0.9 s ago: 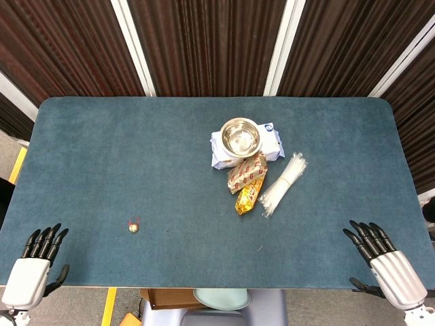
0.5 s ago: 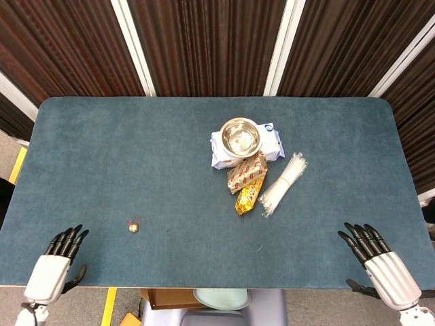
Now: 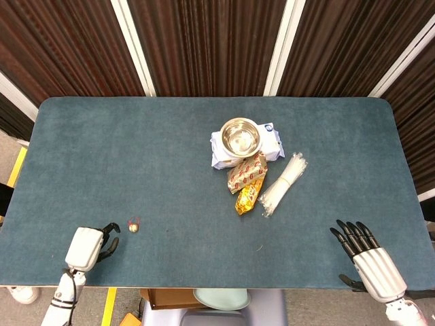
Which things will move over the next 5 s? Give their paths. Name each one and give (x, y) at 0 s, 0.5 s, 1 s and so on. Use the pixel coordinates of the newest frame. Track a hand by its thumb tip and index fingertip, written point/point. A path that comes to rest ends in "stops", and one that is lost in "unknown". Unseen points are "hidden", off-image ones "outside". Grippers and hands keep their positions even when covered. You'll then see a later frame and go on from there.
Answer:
small gold bell with red string: (134, 226) (134, 226) (134, 226) (134, 226) (134, 226) (134, 226) (134, 226) (133, 226) (132, 226) (129, 222) (126, 223)
left robot hand: (117, 239)/(119, 230) (132, 232)/(134, 225) (131, 230)/(133, 223) (131, 229)/(133, 223) (132, 228)/(133, 224) (132, 228)/(133, 224) (131, 228)/(132, 224) (129, 228)/(130, 223) (128, 228)/(129, 223) (124, 223)/(124, 219) (122, 222)/(123, 219)

